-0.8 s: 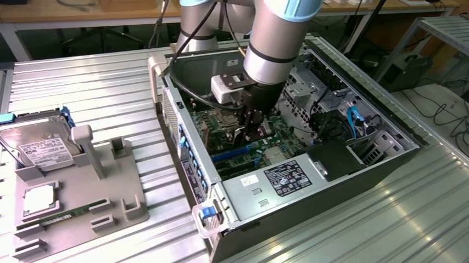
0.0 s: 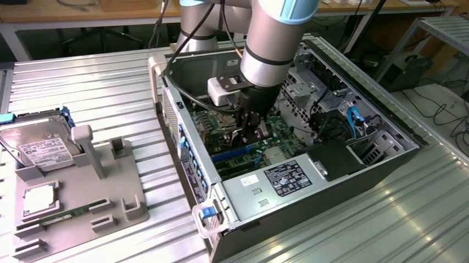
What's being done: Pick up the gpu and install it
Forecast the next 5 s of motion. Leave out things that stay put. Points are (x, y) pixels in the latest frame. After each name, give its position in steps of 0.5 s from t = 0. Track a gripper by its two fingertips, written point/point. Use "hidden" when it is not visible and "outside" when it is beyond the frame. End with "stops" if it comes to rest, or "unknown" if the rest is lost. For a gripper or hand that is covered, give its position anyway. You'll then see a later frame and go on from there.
gripper: (239, 138)/(242, 144) (236, 140)/(240, 146) (236, 141)/(239, 147) (234, 142)/(238, 148) stops

